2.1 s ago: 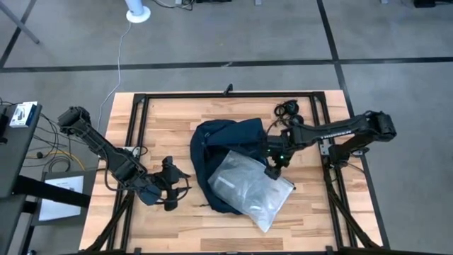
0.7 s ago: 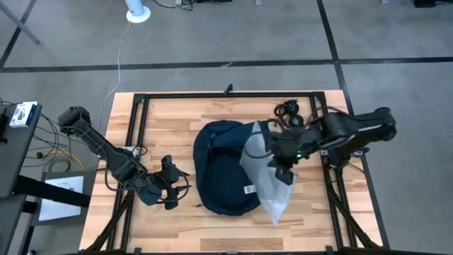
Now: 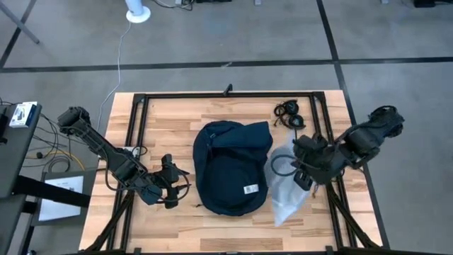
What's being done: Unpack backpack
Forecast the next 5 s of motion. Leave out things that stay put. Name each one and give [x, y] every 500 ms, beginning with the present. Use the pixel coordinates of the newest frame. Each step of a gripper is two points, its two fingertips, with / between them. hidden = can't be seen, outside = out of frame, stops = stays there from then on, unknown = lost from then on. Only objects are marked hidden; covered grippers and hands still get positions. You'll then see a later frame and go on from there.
navy blue backpack: [231, 167] [233, 156] [226, 161] [217, 154] [216, 154] [216, 154] [216, 154] [216, 154] [216, 154] [216, 154] [198, 151]
translucent zipper pouch: [287, 179] [290, 153] [275, 181] [277, 180] [281, 183] stops
left gripper: [190, 174]/[191, 185] [190, 174]/[191, 185] [191, 171]/[193, 183] [191, 170]/[193, 182] [192, 168]/[193, 180] [196, 159]/[197, 170] [202, 144]/[203, 153] [198, 121]/[200, 131] [193, 117]/[197, 127] [195, 125]/[197, 127] [178, 120]/[180, 123]
right gripper: [290, 163]/[292, 165] [290, 163]/[292, 165] [273, 183]/[274, 186] [277, 167]/[280, 180] [275, 152]/[277, 175] [267, 152]/[266, 166] [259, 151]/[258, 166] [264, 143]/[263, 158] stops

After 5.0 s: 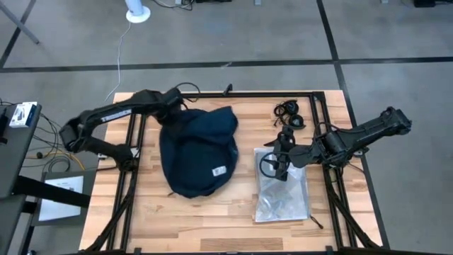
navy blue backpack: [198, 151] [176, 129] stops
translucent zipper pouch: [281, 185] [281, 185] [281, 185] [281, 185] [281, 185] [281, 185] [281, 185] [281, 185] [272, 178] [245, 160] [231, 151]
left gripper: [178, 120]/[180, 123] [161, 101]/[163, 104] [164, 100]/[164, 105] [169, 99]/[163, 108] [186, 113]/[183, 123] [214, 140]/[211, 150] [214, 153]/[211, 165] [201, 159]/[199, 172] [197, 156]/[197, 168] [202, 153]/[202, 165] [202, 152]/[202, 165]
right gripper: [263, 145]/[263, 159] [261, 145]/[259, 159] [261, 144]/[259, 158] [260, 144]/[259, 158] [261, 143]/[259, 157] [265, 142]/[262, 155] [276, 150]/[272, 164] [289, 168]/[281, 180] [284, 178]/[278, 187] [256, 167]/[252, 176] [249, 159]/[248, 171]

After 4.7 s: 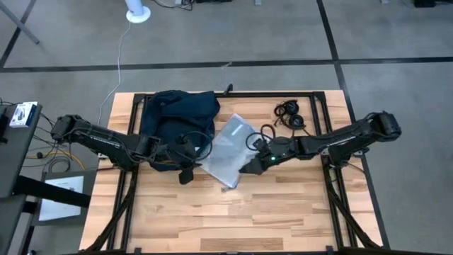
translucent zipper pouch: [231, 151] [231, 151] [230, 151] [236, 158] [242, 165] [246, 170] [250, 175] [250, 179] stops
left gripper: [202, 152]/[202, 165] [202, 152]/[202, 165] [201, 152]/[201, 165] [200, 151]/[201, 164] [203, 149]/[204, 162] [208, 146]/[210, 158] [213, 143]/[215, 155] [222, 152]/[217, 166] [216, 155]/[211, 169] [220, 162]/[215, 175] [212, 174]/[211, 184]
right gripper: [243, 164]/[239, 171] [253, 157]/[254, 171] [250, 156]/[251, 162] [250, 157]/[251, 160] [252, 161]/[253, 164] [255, 166]/[256, 168] [258, 171]/[260, 173] [262, 176]/[263, 178] [264, 178]/[265, 181] stops

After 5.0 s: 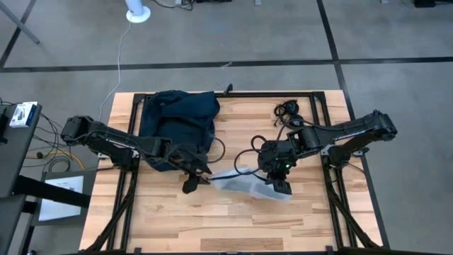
translucent zipper pouch: [251, 182] [251, 182] [251, 181] [251, 181] [251, 181] [250, 180] [249, 192] [246, 192] [241, 178] [240, 173] [240, 168]
left gripper: [212, 174]/[211, 184] [215, 172]/[215, 184] [218, 170]/[218, 183] [221, 169]/[222, 183] [221, 171]/[222, 181] [220, 174]/[220, 179] [221, 177]/[221, 179] [223, 167]/[223, 169] [225, 151]/[225, 153] [223, 154]/[223, 156] [221, 157]/[221, 159]
right gripper: [265, 179]/[266, 181] [264, 179]/[266, 181] [264, 179]/[266, 181] [264, 178]/[265, 181] [264, 178]/[265, 181] [260, 176]/[262, 181] [253, 173]/[255, 181] [241, 178]/[243, 186] [225, 186]/[227, 196] [233, 174]/[235, 183] [242, 162]/[242, 171]

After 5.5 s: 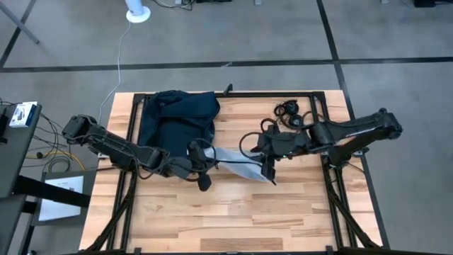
right gripper: [250, 151]/[249, 159] [240, 153]/[238, 163] [230, 154]/[227, 167] [221, 156]/[218, 170] [217, 160]/[215, 168] [218, 163]/[217, 165] [221, 162]/[221, 164] [228, 162]/[227, 164] [234, 162]/[234, 164] [244, 164]/[243, 166] [260, 168]/[259, 170]

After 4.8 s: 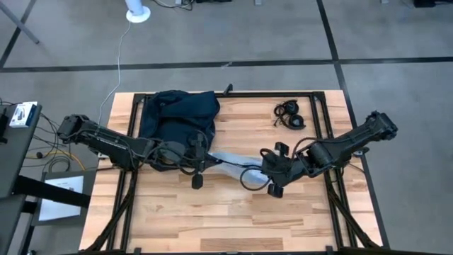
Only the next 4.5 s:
left gripper: [222, 161]/[222, 163] [218, 154]/[218, 156] [216, 150]/[216, 152] [215, 150]/[215, 152] [215, 151]/[215, 153] [216, 151]/[216, 153] [217, 151]/[217, 153] [217, 151]/[217, 153] [217, 149]/[217, 152] [219, 144]/[219, 146]
right gripper: [251, 166]/[251, 169] [273, 169]/[272, 171] [287, 171]/[287, 173] [297, 174]/[296, 176] [296, 169]/[294, 177] [259, 163]/[256, 176] [238, 165]/[235, 179] [237, 167]/[235, 180] stops

